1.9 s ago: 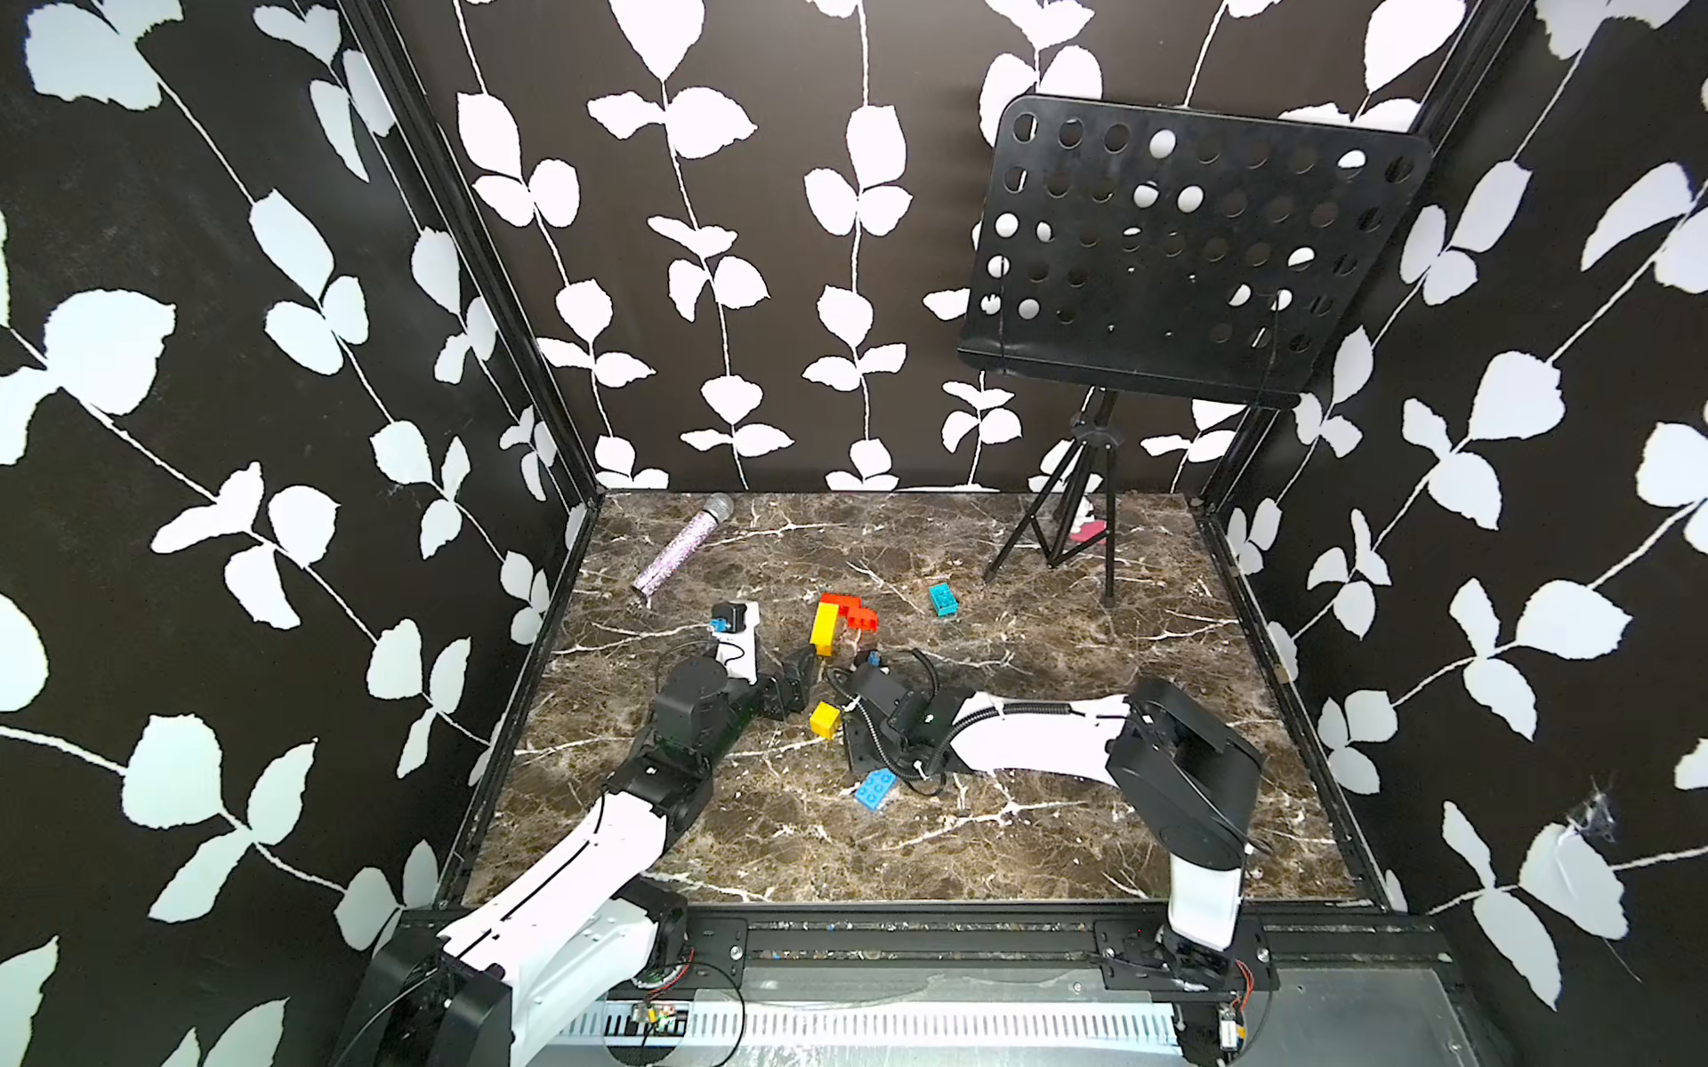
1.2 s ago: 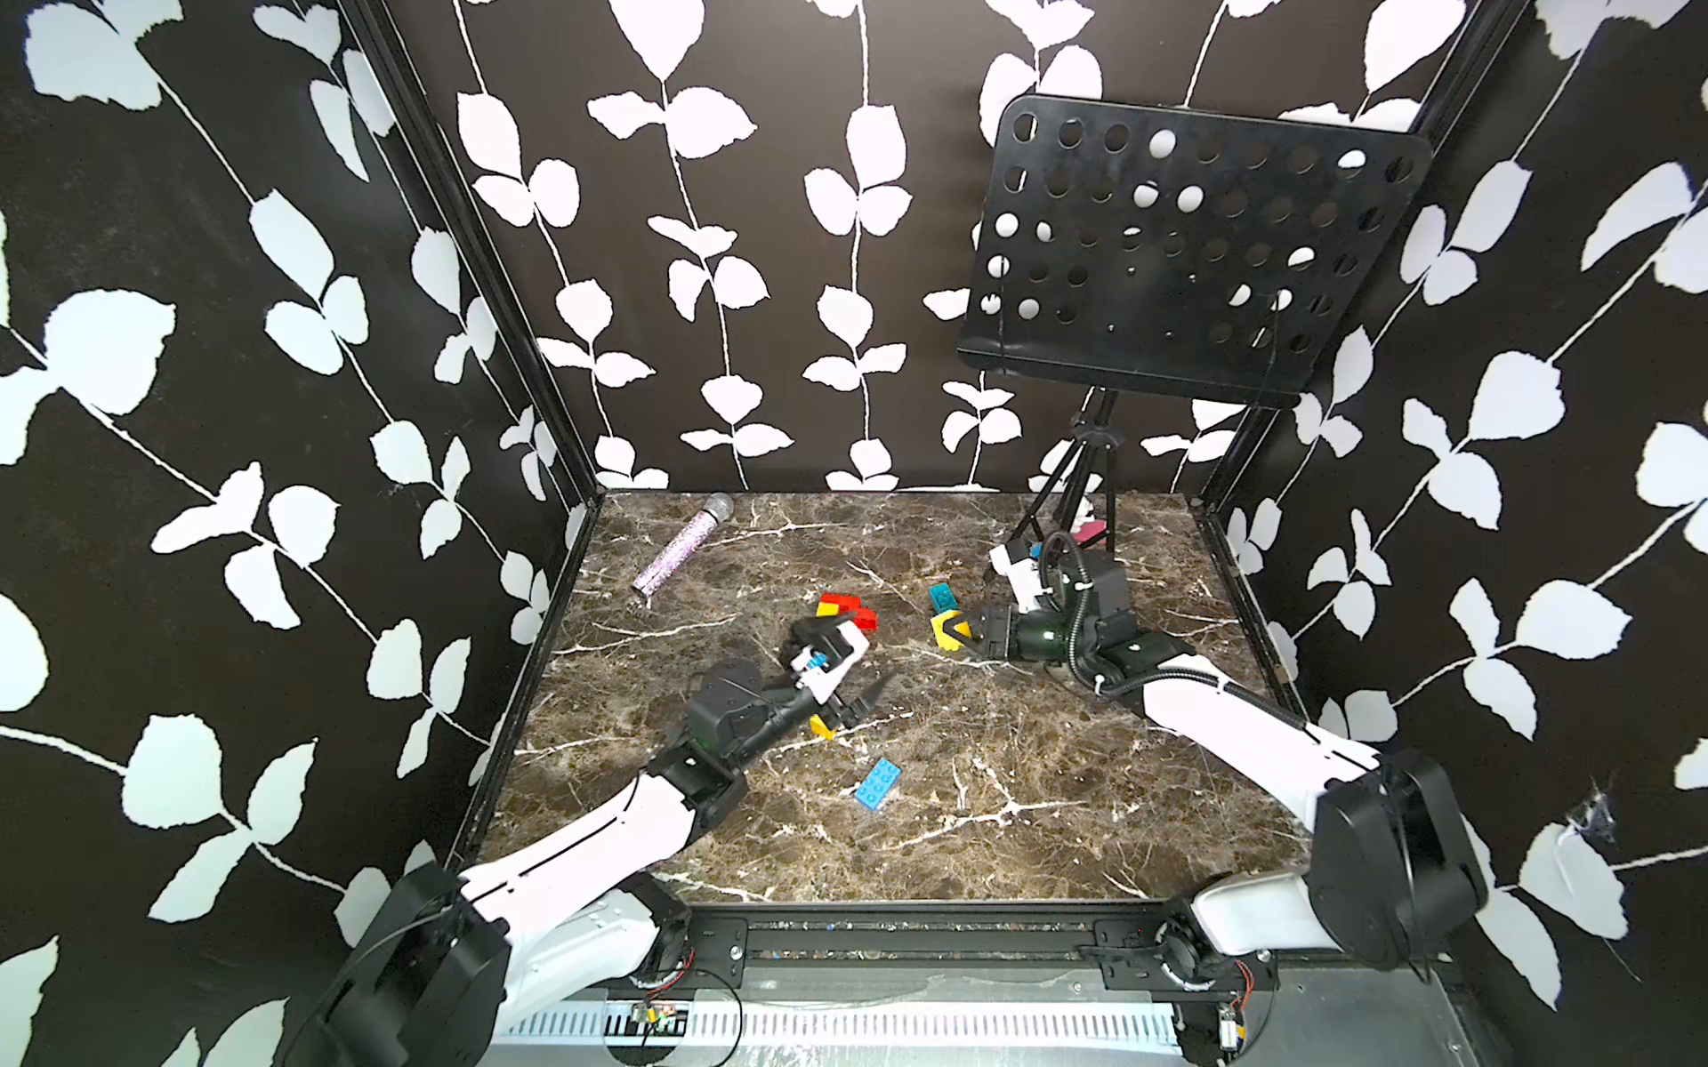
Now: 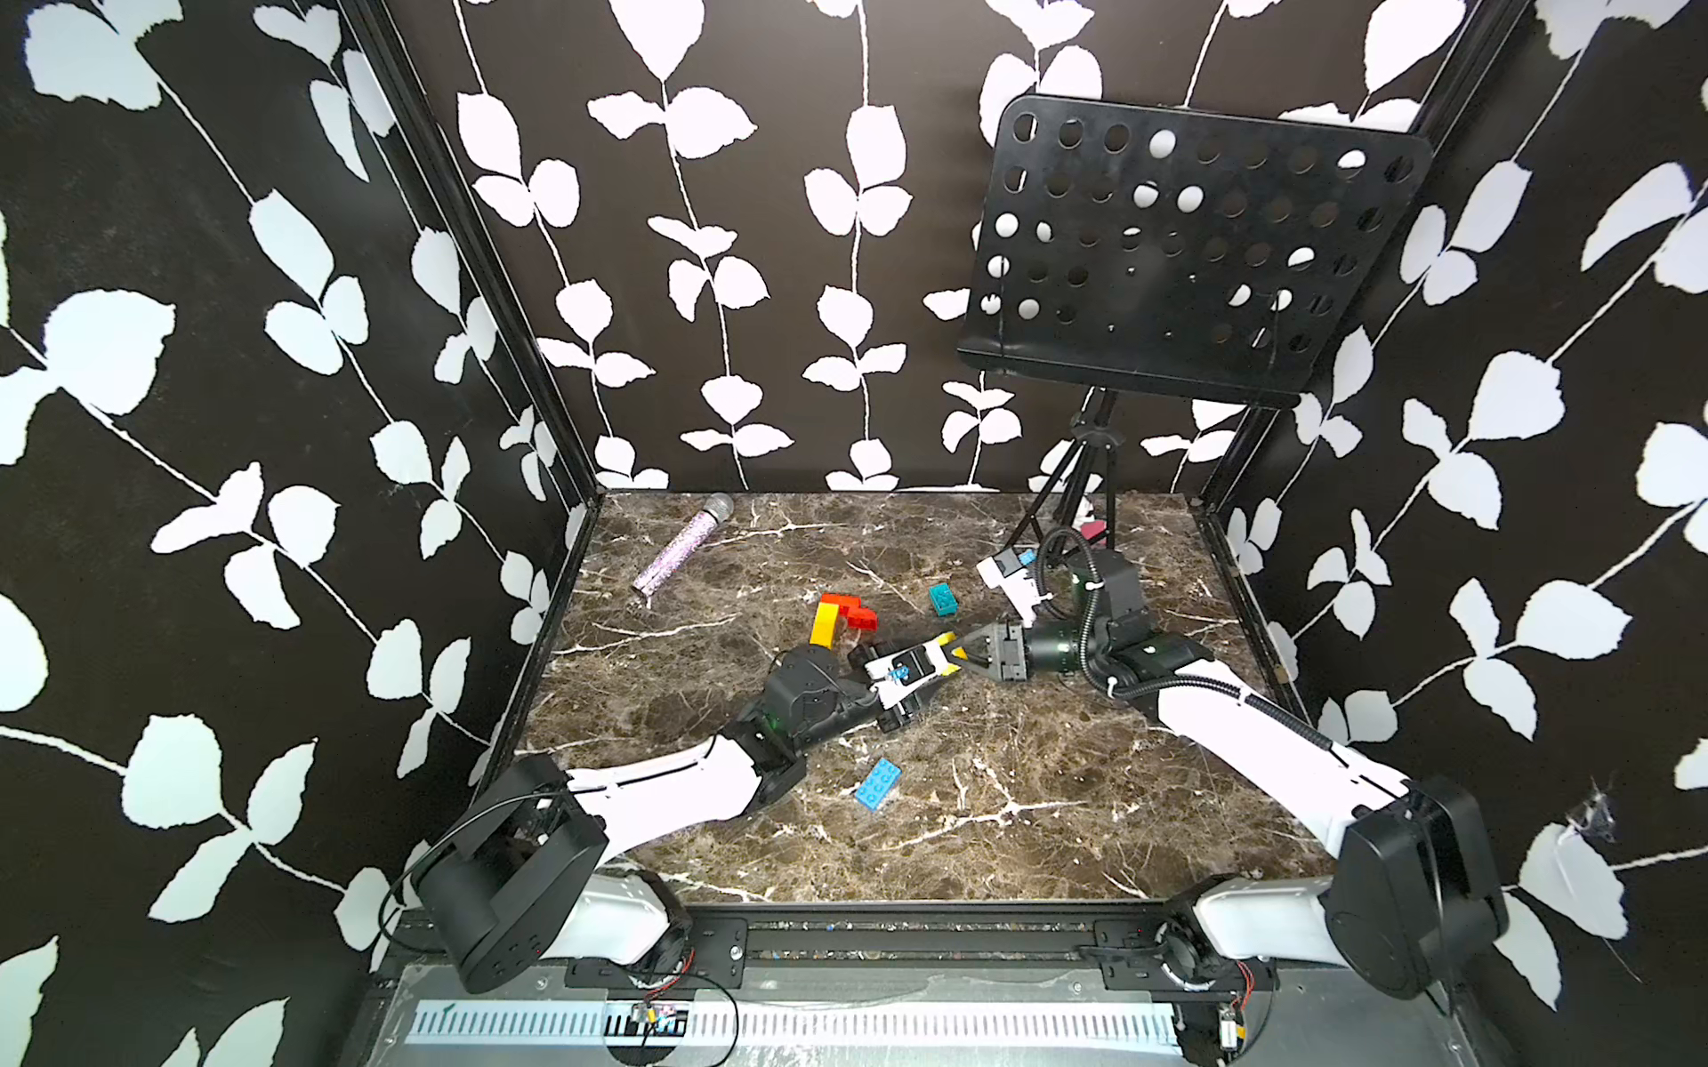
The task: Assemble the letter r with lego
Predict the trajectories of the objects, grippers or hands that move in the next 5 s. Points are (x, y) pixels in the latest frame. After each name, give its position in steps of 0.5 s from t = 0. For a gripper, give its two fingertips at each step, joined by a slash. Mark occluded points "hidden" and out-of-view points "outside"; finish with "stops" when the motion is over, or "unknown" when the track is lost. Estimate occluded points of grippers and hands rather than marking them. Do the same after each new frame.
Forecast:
small yellow lego brick: (945, 654) (917, 624) (913, 619) (913, 622) (910, 619) (974, 587) (977, 713) stops
robot's left gripper: (936, 639)/(951, 669) (904, 616)/(928, 638) (902, 614)/(928, 628) (903, 618)/(930, 632) (891, 611)/(942, 636) (789, 613)/(863, 645) (733, 646)/(806, 661) (740, 659)/(812, 674) (700, 650)/(776, 653) (687, 657)/(764, 657) (687, 659)/(763, 658)
robot's right gripper: (942, 662)/(946, 659) (949, 655)/(958, 650) (935, 624)/(945, 622) (912, 625)/(922, 623) (910, 622)/(916, 621) (964, 574)/(979, 572) (957, 706)/(973, 700) (947, 704)/(969, 693) (838, 717)/(859, 693) (811, 720)/(831, 693) (806, 735)/(820, 712)

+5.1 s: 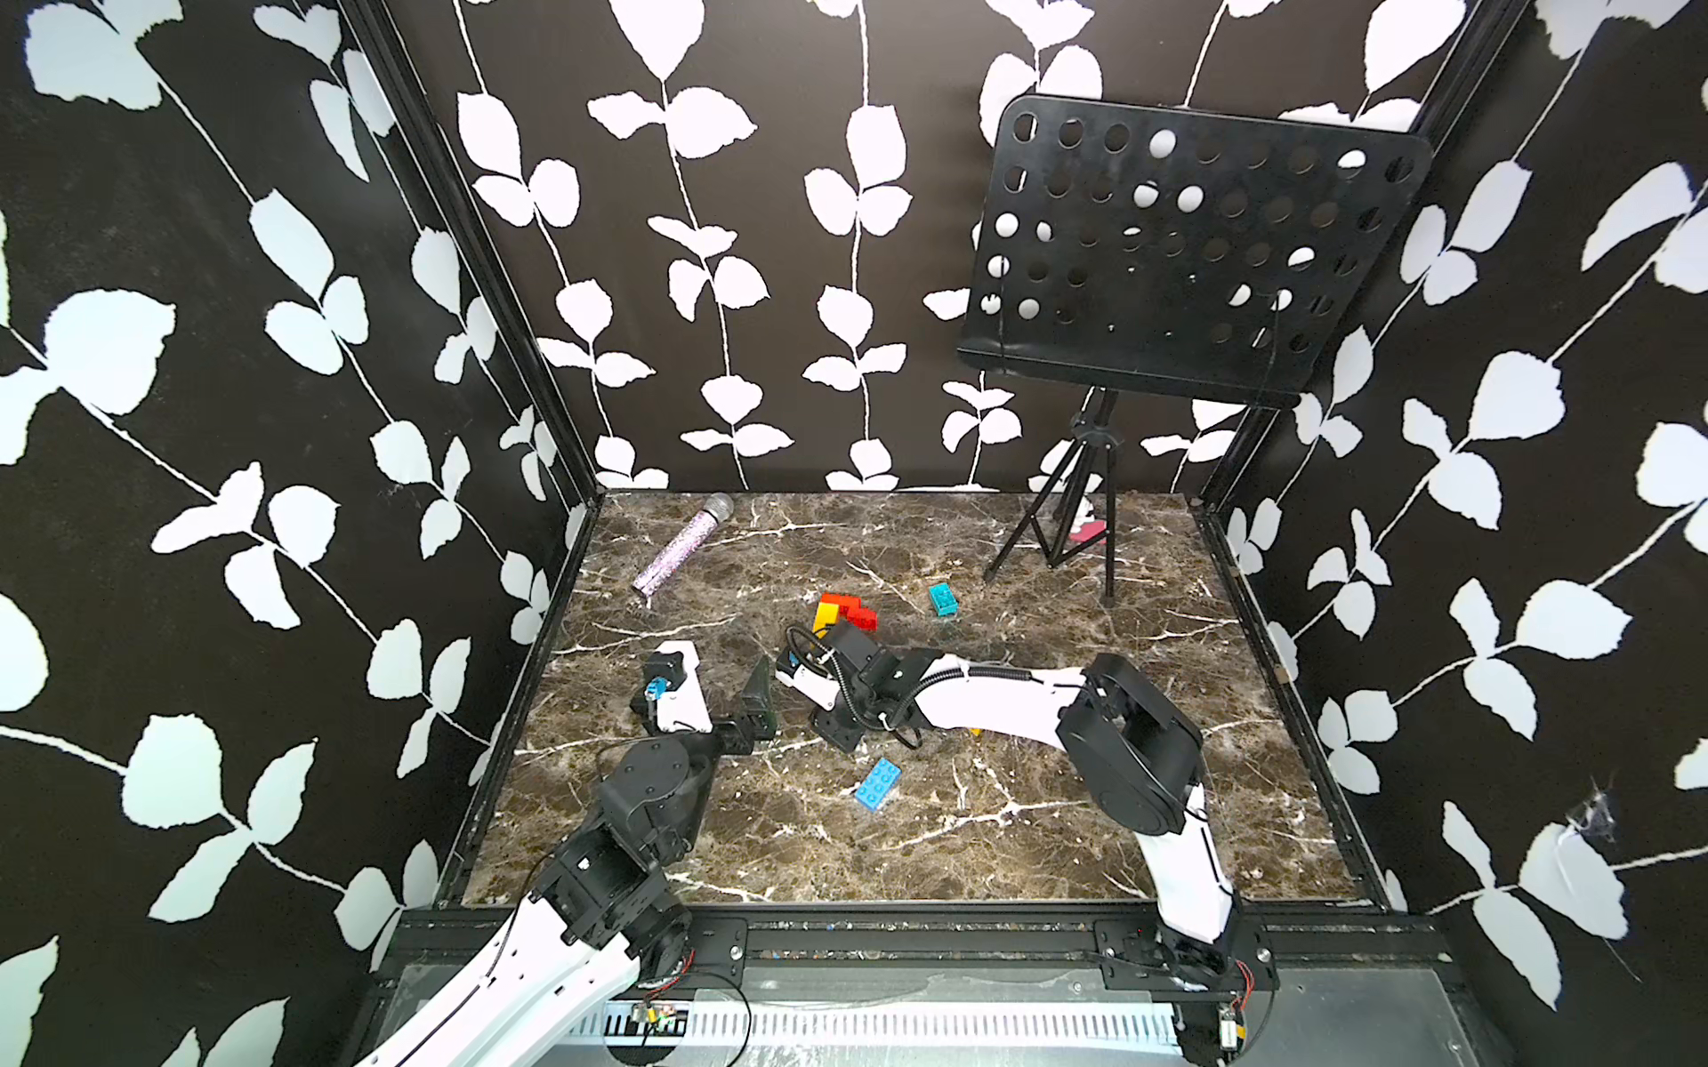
small yellow lego brick: (977, 718) (977, 718) (977, 718) (977, 718) (976, 718) (974, 718) (972, 728) (969, 739) (946, 739) (929, 736) hidden
small yellow lego brick: hidden hidden (1003, 664) (1001, 682) (985, 696) hidden hidden (966, 734) (943, 731) (926, 728) hidden
robot's left gripper: (687, 659)/(764, 658) (708, 659)/(783, 662) (725, 655)/(798, 661) (723, 656)/(795, 658) (723, 659)/(795, 661) (727, 660)/(799, 662) (727, 659)/(799, 662) (724, 659)/(796, 660) stops
robot's right gripper: (807, 729)/(818, 712) (881, 667)/(894, 654) (1000, 663)/(1017, 655) (980, 684)/(995, 676) (966, 704)/(978, 695) (962, 705)/(974, 694) (960, 715)/(972, 704) (954, 726)/(968, 716) (950, 735)/(965, 728) (906, 720)/(921, 712) (885, 702)/(899, 692)

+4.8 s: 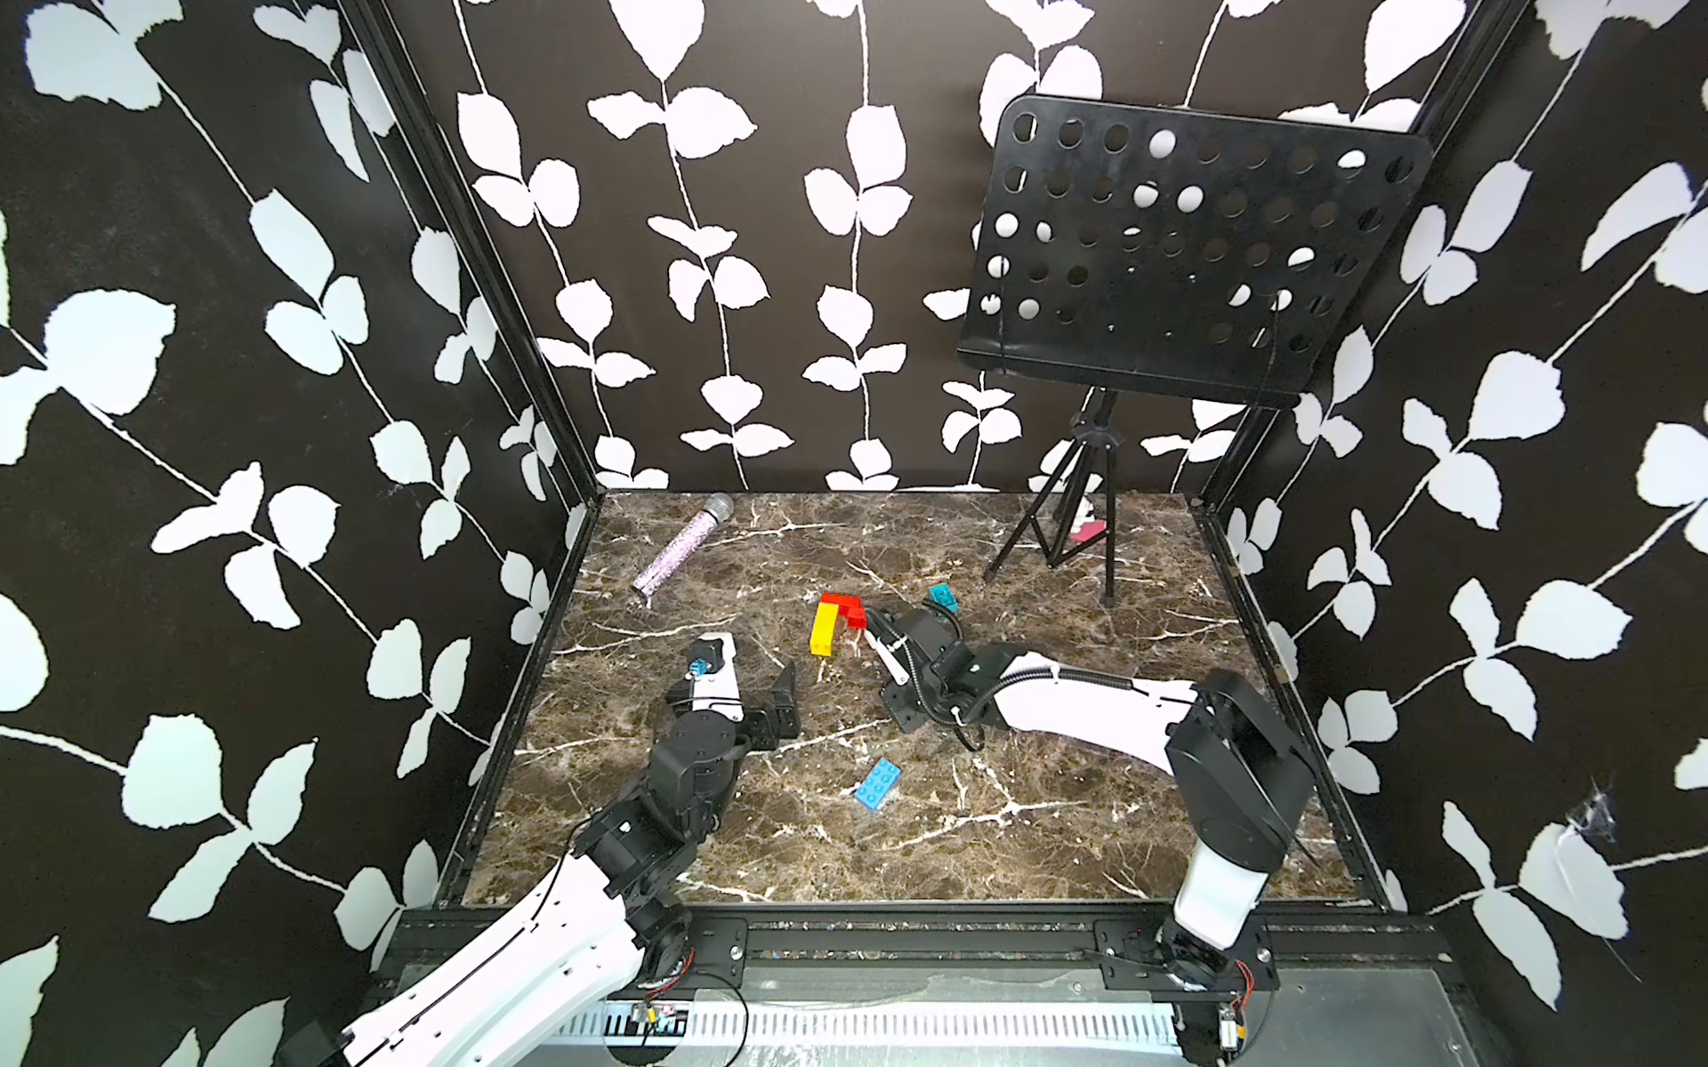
robot's left gripper: (717, 664)/(790, 664) (710, 666)/(783, 667) (712, 662)/(786, 663) (714, 660)/(788, 661) (715, 660)/(789, 662) (709, 659)/(783, 661) (712, 661)/(786, 663) (723, 663)/(795, 665) (744, 654)/(815, 661) (812, 590)/(877, 628) (918, 596)/(954, 661)
robot's right gripper: (886, 703)/(901, 693) (884, 701)/(899, 691) (887, 698)/(901, 687) (859, 685)/(872, 674) (857, 692)/(880, 673) (877, 631)/(905, 613) (926, 594)/(954, 588) (927, 596)/(944, 591) (931, 598)/(944, 594) (958, 576)/(969, 574) (963, 617)/(968, 616)

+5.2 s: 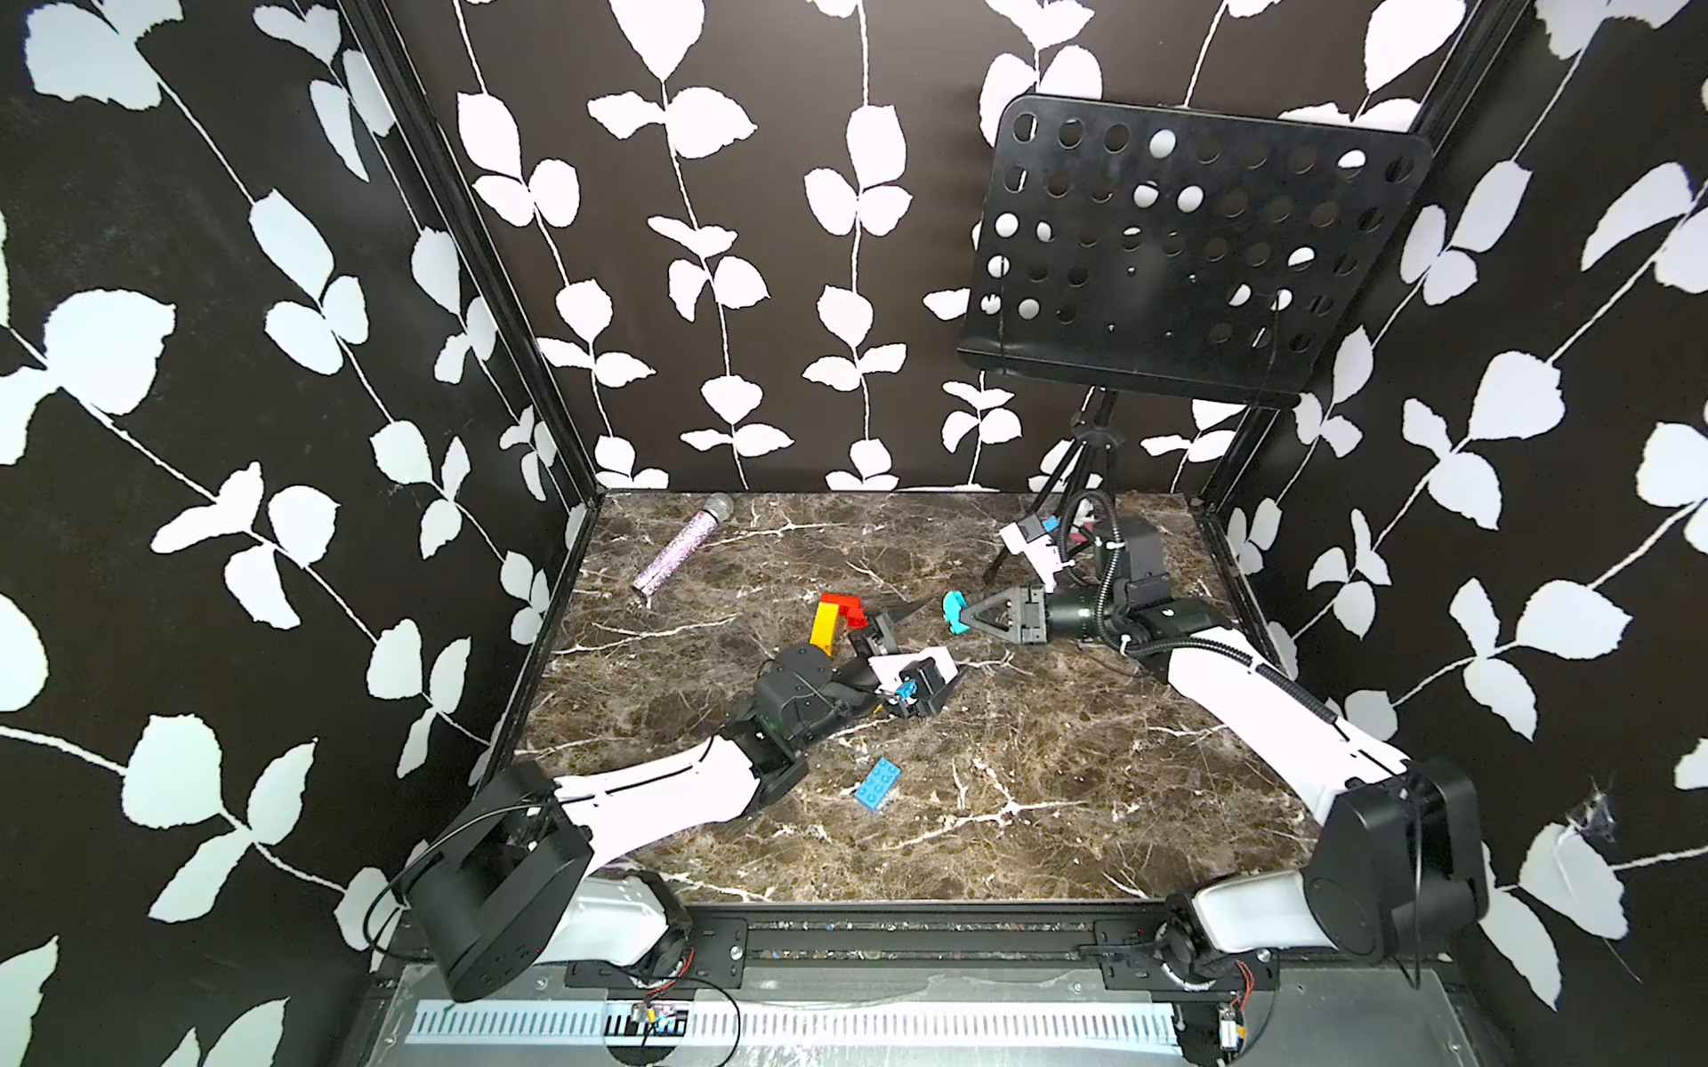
teal lego brick: (955, 611) (955, 619) (951, 623) (948, 625) (943, 634) (955, 655) hidden hidden (971, 739) hidden hidden
robot's left gripper: (933, 599)/(965, 664) (956, 601)/(979, 651) (941, 584)/(975, 642) (952, 602)/(972, 639) (943, 611)/(962, 646) (938, 611)/(957, 644) (966, 694)/(986, 719) (949, 727)/(984, 758) (955, 651)/(1009, 700) (836, 620)/(904, 664) (773, 664)/(840, 692)
robot's right gripper: (963, 622)/(966, 622) (964, 632)/(965, 630) (962, 646)/(962, 643) (962, 646)/(962, 643) (956, 651)/(956, 647) (1041, 604)/(1054, 606) (1071, 623)/(1090, 630) (1075, 632)/(1095, 639) (1062, 652)/(1076, 655) (929, 762)/(943, 754) (886, 785)/(916, 777)

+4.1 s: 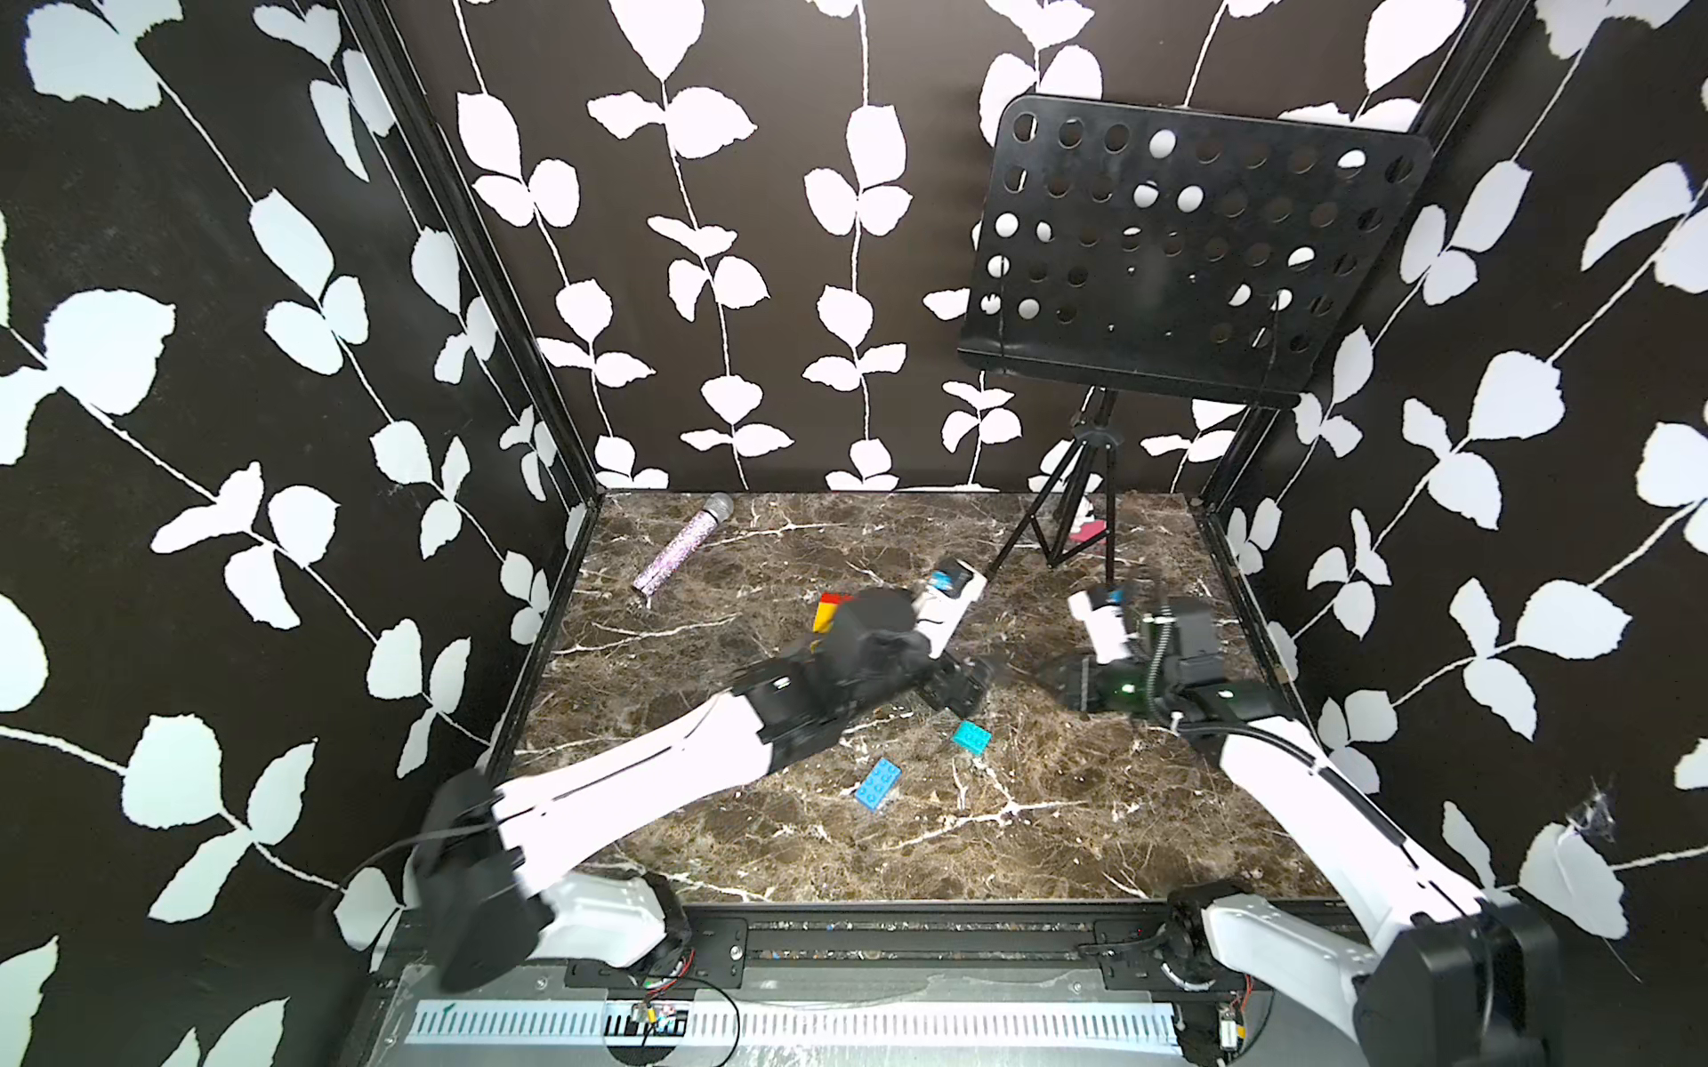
light blue lego brick: (875, 784) (875, 784) (875, 784) (875, 784) (875, 784) (859, 774) (849, 776) (849, 782) hidden hidden (950, 704)
robot's left gripper: (945, 609)/(1005, 659) (808, 622)/(877, 662) (766, 665)/(832, 690) (754, 669)/(820, 689) (763, 673)/(828, 691) (758, 675)/(822, 691) (750, 676)/(815, 691) (736, 677)/(800, 689) stops
robot's right gripper: (1028, 674)/(1041, 674) (912, 783)/(927, 774) (878, 771)/(909, 766) (873, 769)/(906, 767) (894, 785)/(895, 785) (870, 781)/(872, 781) (854, 763)/(878, 753) (835, 783)/(860, 768) (837, 782)/(861, 767) (843, 777)/(862, 764) (904, 746)/(919, 737)

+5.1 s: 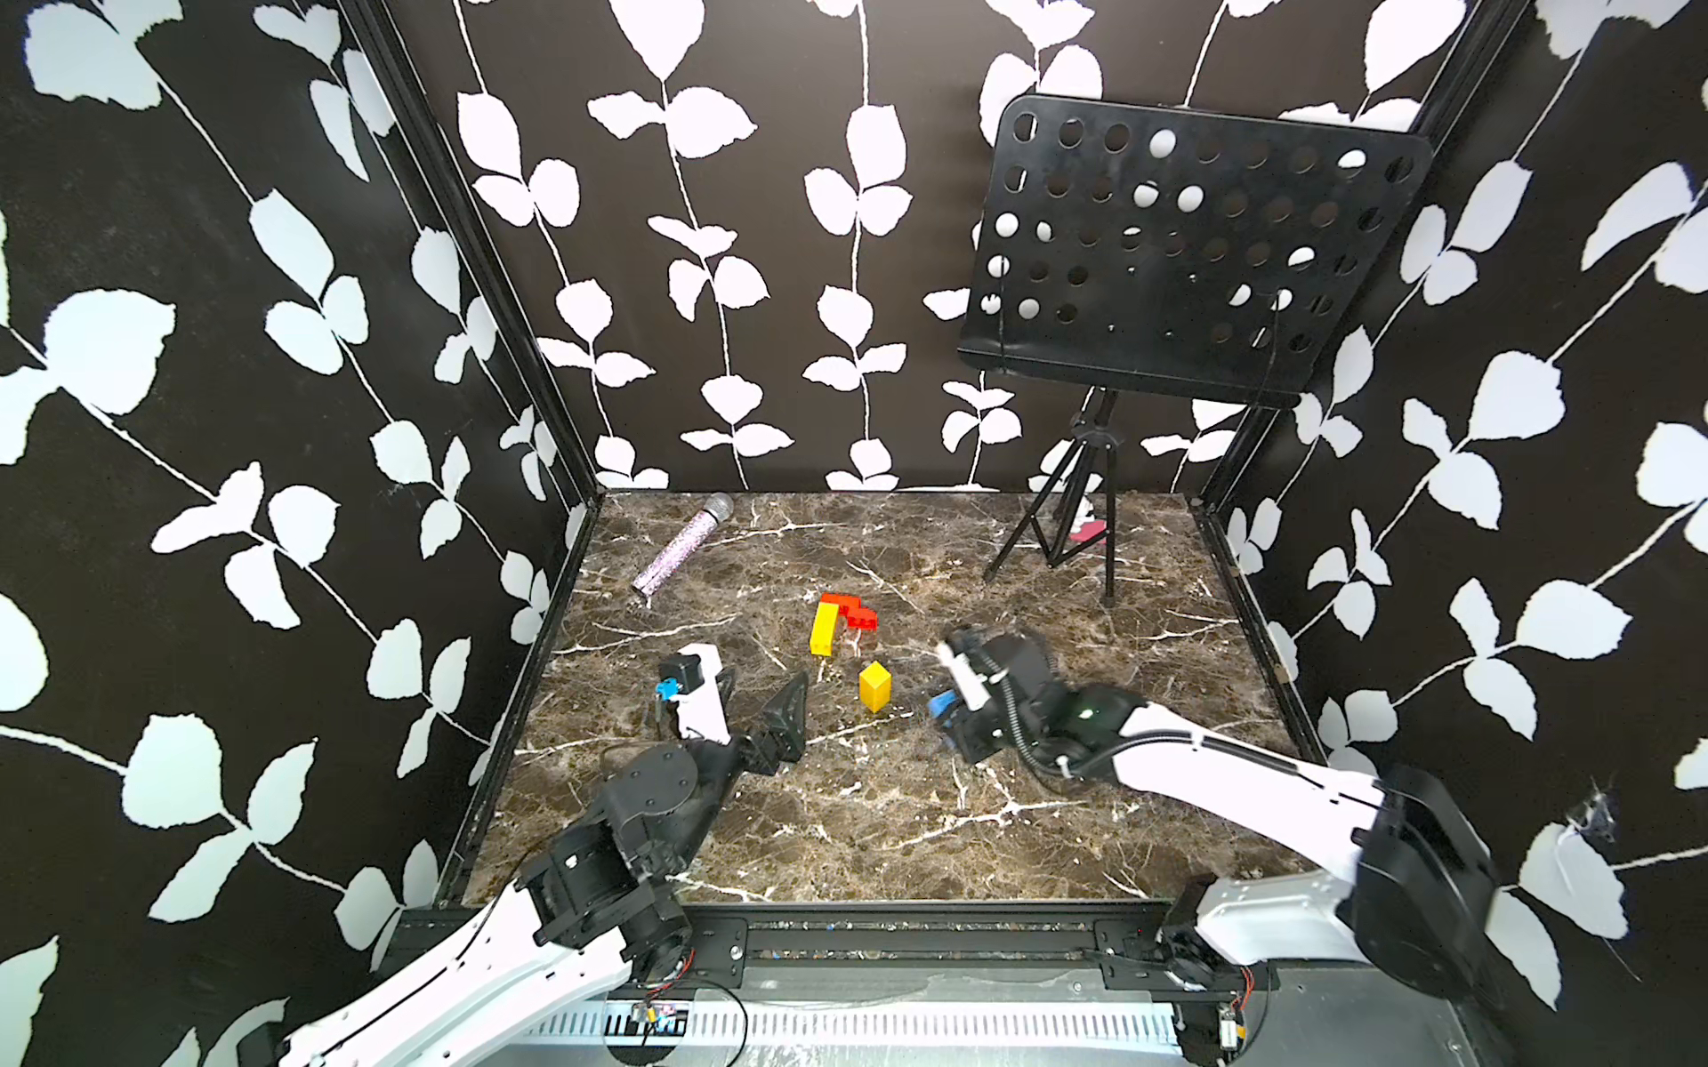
light blue lego brick: (950, 704) (958, 731) (966, 758) hidden hidden hidden hidden hidden hidden hidden hidden
robot's left gripper: (738, 668)/(806, 676) (757, 666)/(826, 675) (763, 665)/(832, 675) (756, 664)/(825, 672) (749, 665)/(817, 671) (747, 666)/(815, 672) (747, 669)/(816, 675) (744, 669)/(813, 675) (764, 659)/(834, 668) (802, 658)/(866, 671) (850, 678)/(905, 695)
robot's right gripper: (934, 726)/(949, 719) (1000, 772)/(1016, 771) (963, 767)/(977, 766) (952, 781)/(970, 774) (957, 778)/(980, 768) (962, 780)/(979, 771) (962, 773)/(983, 762) (964, 774)/(981, 765) (970, 755)/(986, 747) stops

